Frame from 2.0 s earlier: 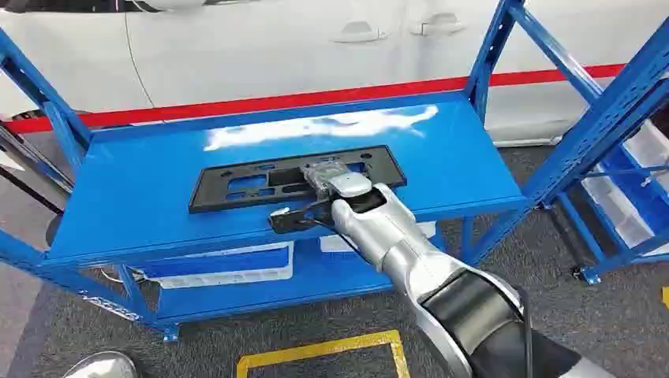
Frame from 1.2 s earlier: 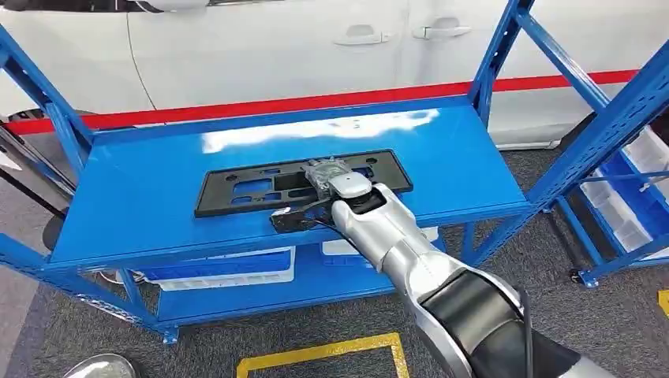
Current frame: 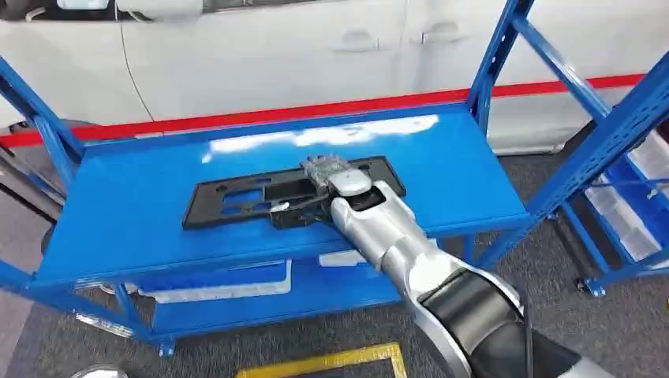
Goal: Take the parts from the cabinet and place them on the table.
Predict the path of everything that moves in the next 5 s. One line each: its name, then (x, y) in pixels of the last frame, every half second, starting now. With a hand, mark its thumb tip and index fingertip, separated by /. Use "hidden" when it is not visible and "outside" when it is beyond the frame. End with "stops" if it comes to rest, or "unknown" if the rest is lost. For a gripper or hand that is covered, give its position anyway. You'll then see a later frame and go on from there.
black license plate holder: (294, 192) (288, 187) (286, 182) (327, 89) hidden hidden hidden hidden hidden hidden hidden
right robot hand: (316, 190)/(305, 162) (316, 189)/(309, 166) (316, 187)/(309, 165) (366, 110)/(360, 81) outside outside outside outside outside outside outside

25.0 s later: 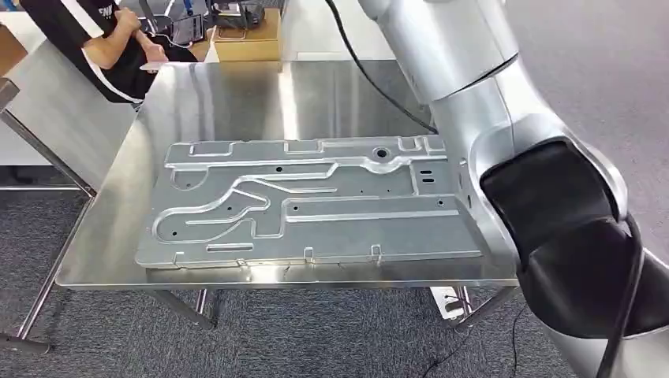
black license plate holder: hidden hidden hidden hidden hidden hidden (298, 9) (294, 13) (289, 18) (282, 24) (273, 29)
right robot hand: outside outside outside outside outside outside (330, 27)/(323, 6) (325, 32)/(318, 11) (322, 37)/(315, 17) (318, 41)/(310, 22) (317, 43)/(309, 24)

